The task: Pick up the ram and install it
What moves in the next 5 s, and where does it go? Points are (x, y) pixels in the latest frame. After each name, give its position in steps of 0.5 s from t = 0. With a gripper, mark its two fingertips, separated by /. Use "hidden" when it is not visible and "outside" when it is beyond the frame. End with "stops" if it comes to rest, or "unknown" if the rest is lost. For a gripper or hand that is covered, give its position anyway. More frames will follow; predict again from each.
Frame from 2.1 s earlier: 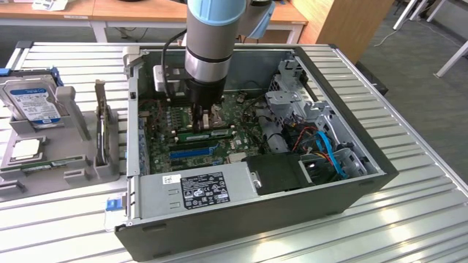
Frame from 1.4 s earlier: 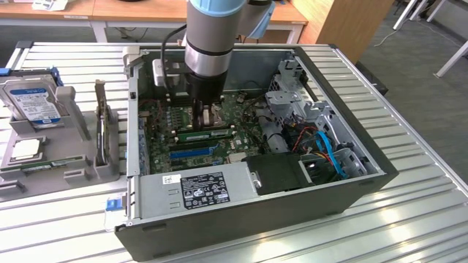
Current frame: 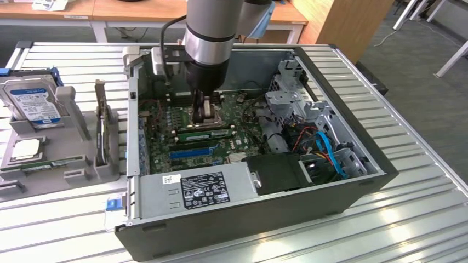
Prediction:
black robot gripper: (198, 123)/(198, 121) (198, 121)/(198, 118) (198, 118)/(198, 116) (199, 116)/(199, 114) (199, 115)/(199, 113) (199, 114)/(199, 112) (199, 113)/(199, 111) (201, 113)/(201, 111) (204, 113)/(204, 111) (206, 113)/(206, 110) (209, 112)/(209, 110)

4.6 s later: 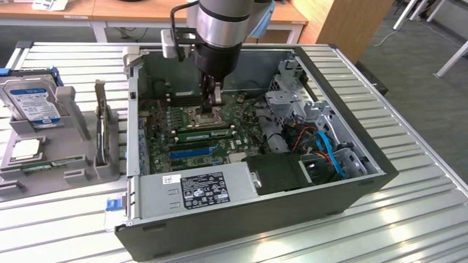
black robot gripper: (207, 113)/(207, 110) (209, 112)/(209, 110) (211, 112)/(211, 110) (213, 111)/(213, 109) (213, 110)/(213, 108) (214, 109)/(214, 107) (214, 107)/(214, 105) (215, 104)/(215, 102) (215, 102)/(215, 100) stops

